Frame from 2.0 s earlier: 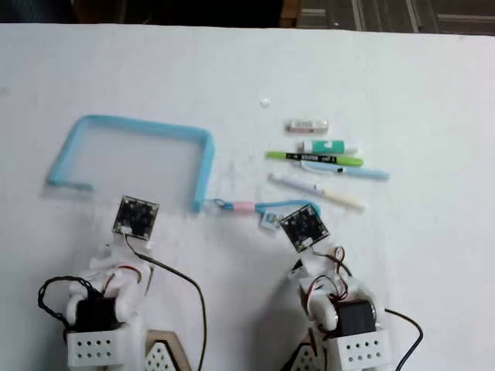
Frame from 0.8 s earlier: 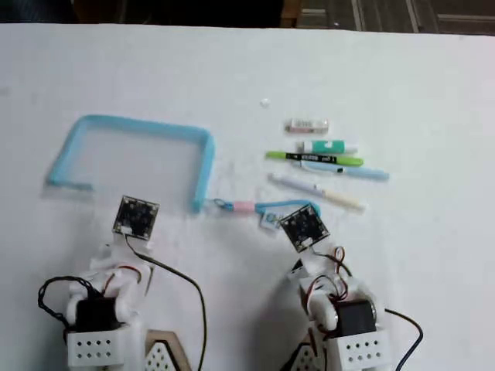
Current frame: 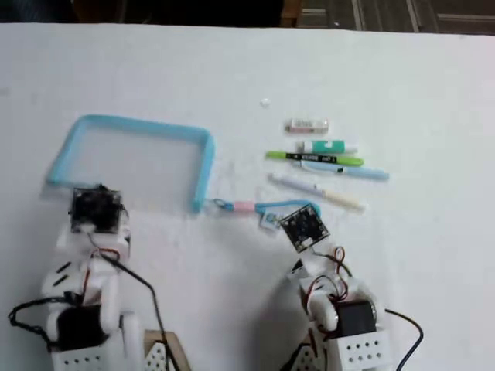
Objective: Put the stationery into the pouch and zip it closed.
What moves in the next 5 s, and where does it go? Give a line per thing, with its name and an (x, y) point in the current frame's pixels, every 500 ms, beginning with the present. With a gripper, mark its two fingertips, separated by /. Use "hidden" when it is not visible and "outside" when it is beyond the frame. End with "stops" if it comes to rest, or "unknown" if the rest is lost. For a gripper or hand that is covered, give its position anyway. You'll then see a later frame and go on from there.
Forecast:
translucent pouch with blue zipper: (131, 164) (131, 164) (131, 164) (131, 164) (131, 164) (131, 164) (129, 152) (122, 144) (117, 140) stops
left gripper: (97, 187)/(104, 185) (108, 182)/(131, 187) (129, 180)/(152, 192) (131, 181)/(155, 196) (115, 181)/(148, 196) (99, 181)/(142, 196) (98, 179)/(155, 199) (91, 170)/(169, 189) (86, 165)/(172, 172) (85, 165)/(166, 157) (90, 164)/(177, 155)
right gripper: (299, 249)/(306, 245) (294, 250)/(301, 245) (276, 240)/(289, 226) (256, 228)/(270, 209) (241, 219)/(250, 202) (225, 210)/(230, 196) (210, 174)/(215, 165) (191, 157)/(196, 150) (181, 152)/(187, 145) (179, 148)/(185, 141) (183, 146)/(189, 139)

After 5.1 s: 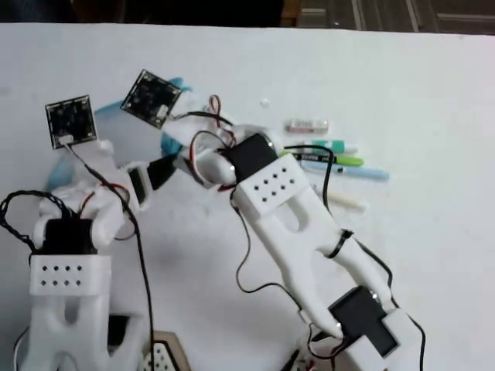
translucent pouch with blue zipper: (120, 137) (138, 136) (156, 134) (158, 135) (135, 144) (135, 168) (153, 180) (155, 179) stops
left gripper: (91, 164)/(179, 155) (97, 165)/(155, 158) (103, 166)/(130, 162) (91, 164)/(101, 162) (53, 161)/(62, 158) (49, 166)/(58, 164) (63, 166)/(72, 165) (66, 165)/(75, 165) (69, 164)/(77, 164) stops
right gripper: (184, 145)/(189, 138) (186, 145)/(192, 138) (188, 145)/(194, 138) (191, 137)/(197, 130) (196, 124)/(203, 117) (212, 148)/(218, 141) (235, 165)/(240, 158) (260, 177)/(270, 165) (282, 197)/(299, 177) (314, 184)/(333, 161) (312, 171)/(324, 150)

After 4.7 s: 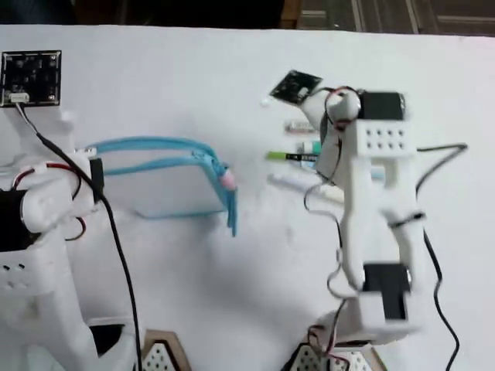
green and black highlighter: (315, 158) (315, 158) (315, 158) (315, 155) (315, 138) (326, 124) (305, 168) (289, 172) (284, 64) (205, 58) (155, 101)
light blue pen: (343, 170) (343, 170) (343, 170) (344, 173) (349, 190) (350, 193) (350, 193) (350, 193) hidden (350, 193) (350, 193)
right gripper: (319, 175)/(336, 153) (307, 169)/(316, 148) (301, 165)/(307, 151) (295, 157)/(300, 148) (293, 132)/(299, 124) (304, 103)/(314, 96) (292, 146)/(303, 142) (285, 152)/(300, 150) (289, 40)/(311, 38) (205, 31)/(224, 29) (147, 78)/(162, 75)

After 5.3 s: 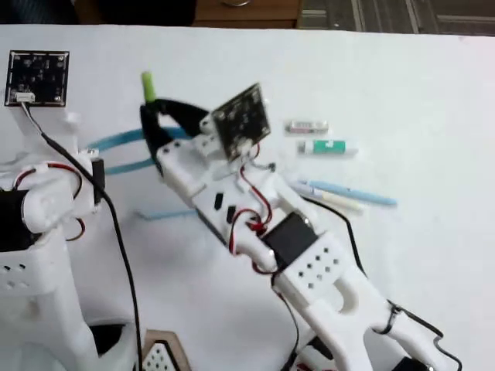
green and black highlighter: (155, 128) (166, 155) (176, 183) (182, 200) stops
lavender and cream pen: (316, 194) (316, 194) (316, 194) (316, 194) (316, 194) (299, 200) (281, 202) (245, 128) (172, 132) (160, 132) (163, 130)
right gripper: (144, 107)/(158, 103) (196, 138)/(211, 128) (249, 169)/(264, 153) (282, 188)/(295, 171) (285, 188)/(292, 178) (277, 181)/(287, 174) (267, 172)/(281, 167) (245, 114)/(263, 103) (167, 104)/(183, 92) (150, 97)/(167, 88) (148, 91)/(166, 84)

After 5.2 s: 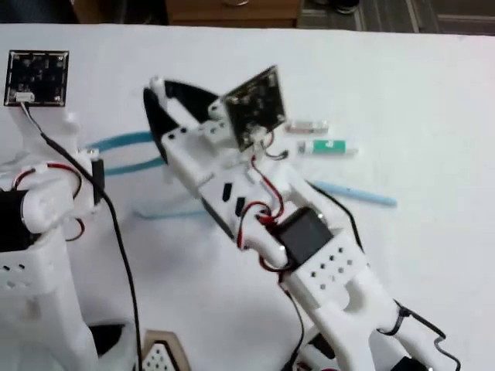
light blue pen: (350, 193) (350, 193) hidden hidden hidden (340, 205) hidden (267, 118) (206, 112) hidden hidden
right gripper: (148, 89)/(166, 83) (200, 111)/(250, 89) (286, 129)/(325, 108) (316, 193)/(331, 177) (318, 191)/(325, 181) (321, 188)/(329, 180) (306, 183)/(316, 178) (287, 138)/(304, 135) (211, 91)/(230, 87) (195, 90)/(215, 82) (244, 109)/(266, 94)

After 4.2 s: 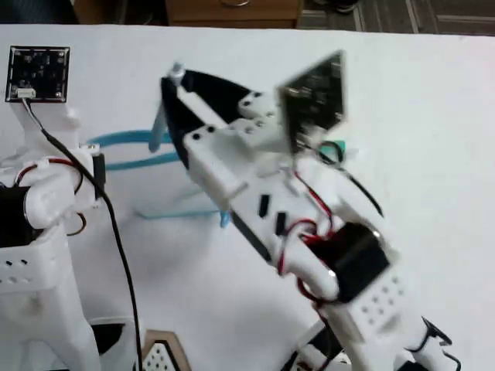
green and white glue stick: (329, 147) hidden hidden hidden (329, 147) hidden hidden (315, 245) (259, 334) (238, 362) (235, 364)
right gripper: (166, 79)/(184, 74) (215, 98)/(235, 86) (264, 117)/(286, 99) (303, 144)/(324, 122) (310, 158)/(325, 139) (319, 152)/(329, 137) (332, 158)/(342, 145) (319, 202)/(329, 190) (291, 259)/(301, 244) (273, 292)/(284, 267) (257, 308)/(267, 274)

